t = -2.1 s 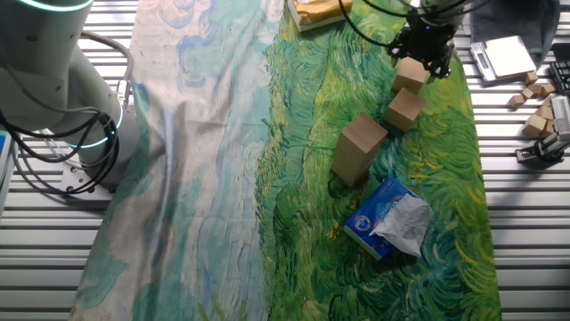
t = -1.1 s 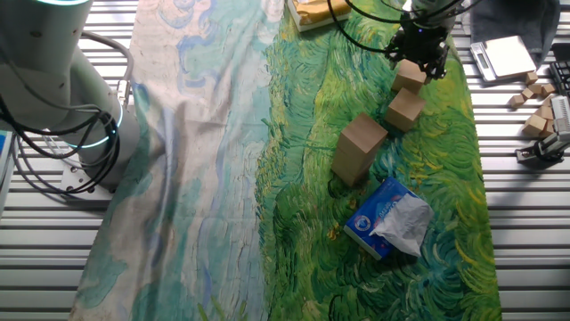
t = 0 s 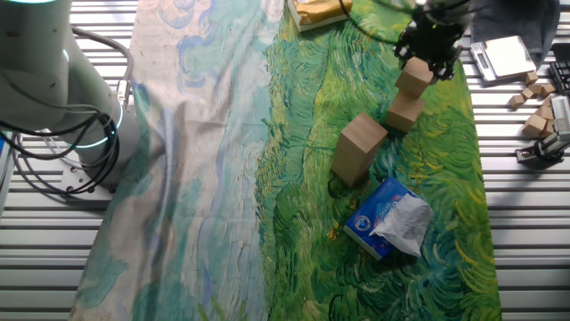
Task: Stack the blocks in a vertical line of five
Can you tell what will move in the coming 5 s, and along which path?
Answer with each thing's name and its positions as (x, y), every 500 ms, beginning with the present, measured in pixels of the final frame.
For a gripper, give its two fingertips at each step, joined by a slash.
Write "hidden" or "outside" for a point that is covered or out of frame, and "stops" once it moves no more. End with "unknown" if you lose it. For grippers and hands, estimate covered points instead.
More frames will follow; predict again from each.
wooden cube block: (414, 78) (413, 75) (402, 90) (388, 92) (382, 87) (387, 81) (387, 81) (386, 83) (383, 92) (380, 101) (377, 110)
gripper: (404, 68)/(429, 81) (400, 70)/(427, 86) (388, 83)/(415, 102) (366, 82)/(393, 101) (374, 72)/(402, 90) (376, 72)/(403, 91) (377, 71)/(404, 91) (377, 71)/(403, 90) (377, 74)/(405, 94) (373, 91)/(402, 113) (366, 101)/(392, 125)

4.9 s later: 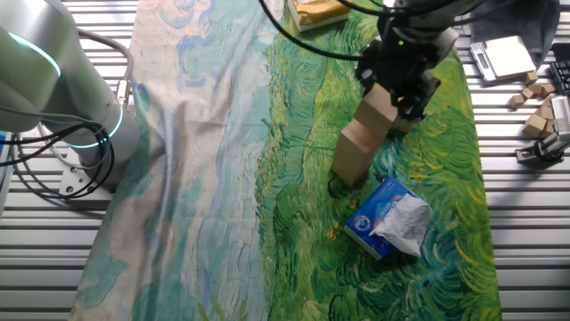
wooden cube block: (378, 109) (372, 116) (368, 122) (367, 123) stops
gripper: (368, 98)/(396, 121) (361, 106)/(386, 132) (361, 108)/(382, 136) (358, 110)/(378, 137) (359, 107)/(379, 134) (352, 111)/(373, 137) stops

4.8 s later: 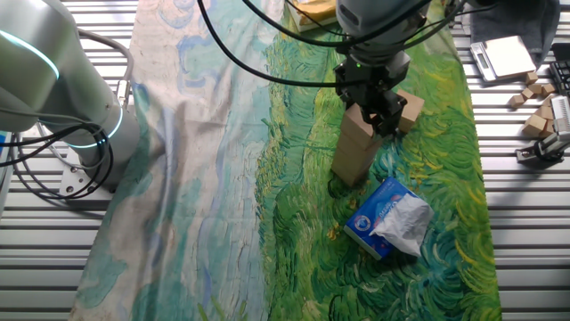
gripper: (352, 111)/(376, 135) (352, 112)/(376, 135) (352, 112)/(375, 136) (352, 113)/(376, 136) (352, 113)/(376, 136) (350, 111)/(379, 137) (347, 106)/(380, 136) (344, 88)/(379, 119) (374, 61)/(403, 85) (375, 61)/(414, 90) (369, 59)/(413, 87)

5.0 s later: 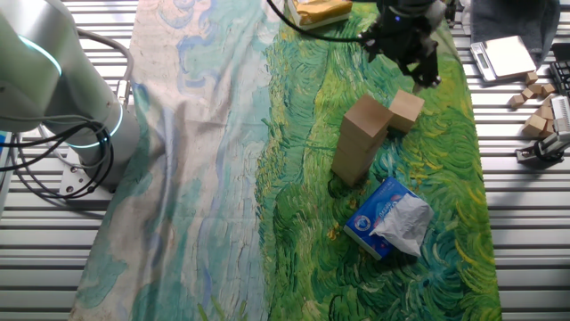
gripper: (369, 59)/(413, 87) (375, 64)/(406, 85) (378, 66)/(401, 85) (379, 65)/(403, 83) (393, 67)/(419, 87) (391, 64)/(424, 87) (392, 69)/(417, 86) (391, 69)/(417, 86) (393, 68)/(419, 86) (402, 81)/(435, 102) (403, 91)/(435, 110)

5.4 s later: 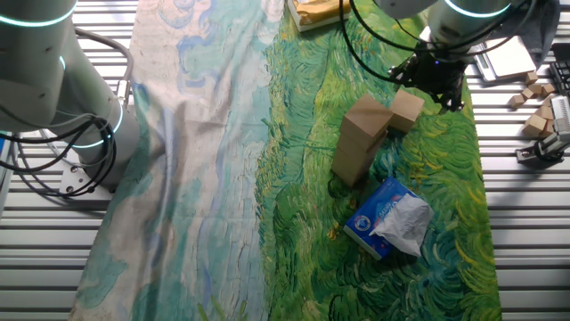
wooden cube block: (404, 110) (404, 110) (404, 110) (403, 111) (403, 110) (404, 107) (407, 95) (398, 77) (384, 72) stops
gripper: (399, 92)/(437, 112) (392, 94)/(432, 116) (388, 95)/(427, 116) (390, 100)/(420, 117) (393, 103)/(416, 115) (395, 100)/(418, 113) (398, 85)/(424, 100) (388, 66)/(414, 82) (372, 60)/(397, 79) stops

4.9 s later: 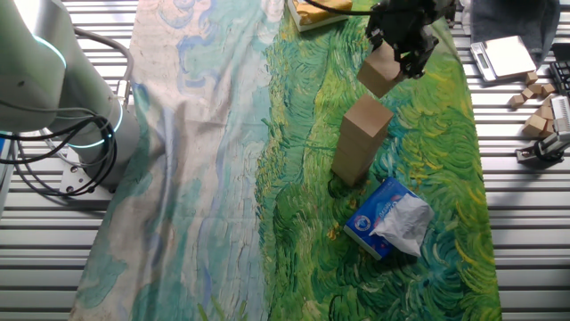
wooden cube block: (381, 70) (380, 70) (383, 65) (387, 59) (391, 53) (385, 74) (379, 95) (377, 98) stops
gripper: (375, 57)/(397, 79) (376, 56)/(395, 81) (376, 55)/(397, 79) (383, 36)/(408, 61) (381, 43)/(408, 68) (378, 65)/(407, 90) (372, 80)/(400, 106) (368, 85)/(394, 113) (366, 87)/(392, 113) (368, 86)/(394, 112) (367, 86)/(395, 109)

